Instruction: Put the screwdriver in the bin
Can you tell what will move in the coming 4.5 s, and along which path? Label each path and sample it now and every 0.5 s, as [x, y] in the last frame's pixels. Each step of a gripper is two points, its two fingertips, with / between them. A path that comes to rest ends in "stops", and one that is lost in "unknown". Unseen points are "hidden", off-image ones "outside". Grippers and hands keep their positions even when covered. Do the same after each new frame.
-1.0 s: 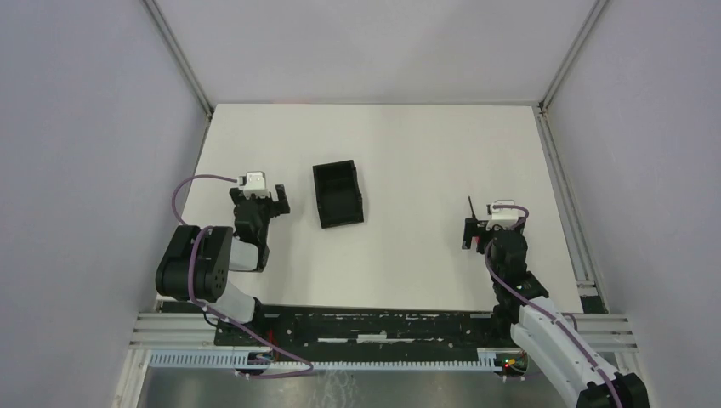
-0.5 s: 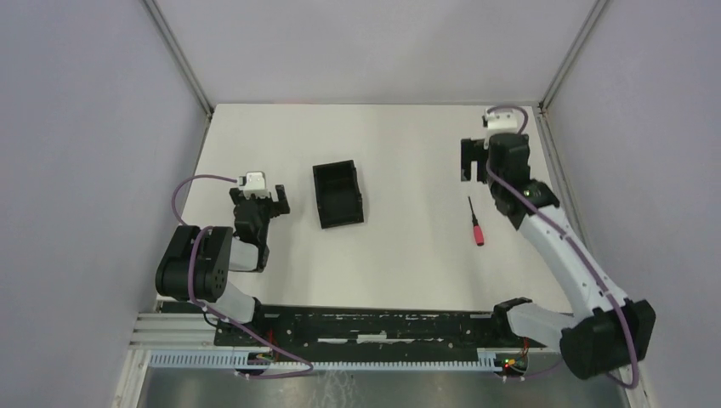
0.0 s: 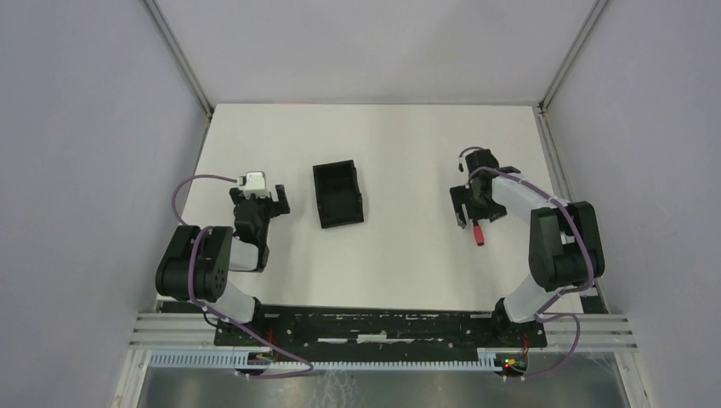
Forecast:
red-handled screwdriver: [475, 222] [474, 198] [473, 168] [365, 167] [332, 181] [337, 196] [341, 201] stops
robot's right gripper: [463, 224]/[490, 219] [475, 225]/[476, 225] [474, 169]/[475, 169] [360, 172]/[361, 171] [335, 185]/[336, 185] [332, 194]/[342, 185] [334, 163]/[363, 144] [431, 185]/[464, 176] [460, 220]/[493, 216] unknown

